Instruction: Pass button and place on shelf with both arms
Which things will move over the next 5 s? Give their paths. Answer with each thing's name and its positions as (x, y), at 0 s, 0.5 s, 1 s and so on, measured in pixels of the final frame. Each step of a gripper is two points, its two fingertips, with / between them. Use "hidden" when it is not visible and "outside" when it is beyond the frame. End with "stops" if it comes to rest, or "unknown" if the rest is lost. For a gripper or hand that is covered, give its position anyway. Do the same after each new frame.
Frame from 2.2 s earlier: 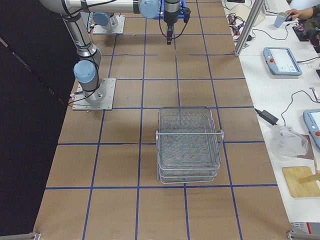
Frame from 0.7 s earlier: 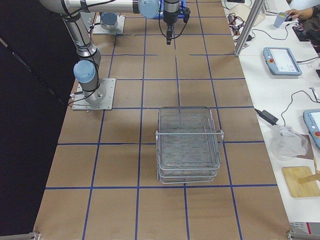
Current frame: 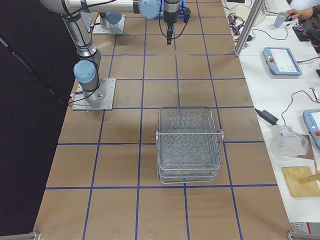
red-capped push button: hidden hidden hidden hidden hidden hidden (171, 35) (171, 32) (171, 27) (171, 22) (170, 21)
robot's left gripper: (171, 2)/(172, 8) (171, 6)/(172, 10) (171, 7)/(171, 10) (170, 5)/(170, 7) (171, 8)/(172, 9) (171, 20)/(172, 22) (171, 33)/(173, 33) (168, 35)/(173, 34) (167, 31)/(172, 29) (170, 23)/(175, 21) (171, 19)/(176, 17)
robot's right gripper: (169, 35)/(169, 45) (169, 35)/(168, 44) (169, 34)/(168, 44) (169, 34)/(168, 44) (171, 29)/(172, 39) (171, 29)/(177, 39) (166, 28)/(176, 38) (166, 30)/(181, 37) (163, 36)/(179, 36) (155, 34)/(170, 32) (155, 29)/(171, 27)

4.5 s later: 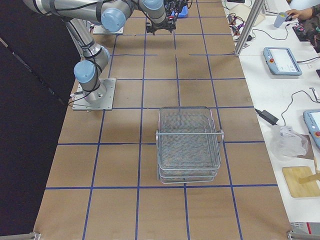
robot's left gripper: (170, 23)/(175, 21) (171, 19)/(176, 17) (169, 18)/(175, 15) (169, 18)/(175, 15) (169, 18)/(175, 15) (169, 16)/(175, 13) (168, 14)/(174, 12) (168, 14)/(174, 11) (167, 13)/(173, 10) (165, 13)/(176, 6) (166, 9)/(179, 2)
robot's right gripper: (155, 34)/(170, 32) (155, 29)/(171, 26) (158, 21)/(174, 18) (161, 22)/(177, 20) (162, 20)/(177, 18) (162, 21)/(177, 20) (161, 21)/(176, 19) (162, 19)/(175, 17) (166, 19)/(172, 17) (167, 18)/(173, 17) (169, 27)/(174, 26)

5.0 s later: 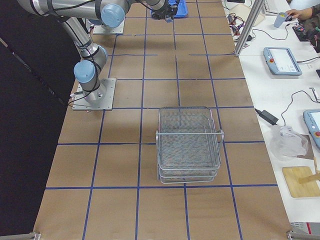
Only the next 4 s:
red-capped push button: (169, 17) (180, 58) (189, 94) (189, 116) (189, 120) stops
robot's left gripper: (166, 10)/(178, 2) (171, 11)/(183, 4) (173, 19)/(185, 15) (169, 15)/(177, 17) (166, 5)/(168, 10) outside outside outside outside
robot's right gripper: (168, 25)/(174, 24) (178, 57)/(184, 57) (188, 100)/(194, 101) (184, 121)/(191, 122) (180, 122)/(191, 124) (178, 95)/(194, 100) (174, 54)/(186, 61) (172, 34)/(181, 43) (178, 35)/(179, 45)

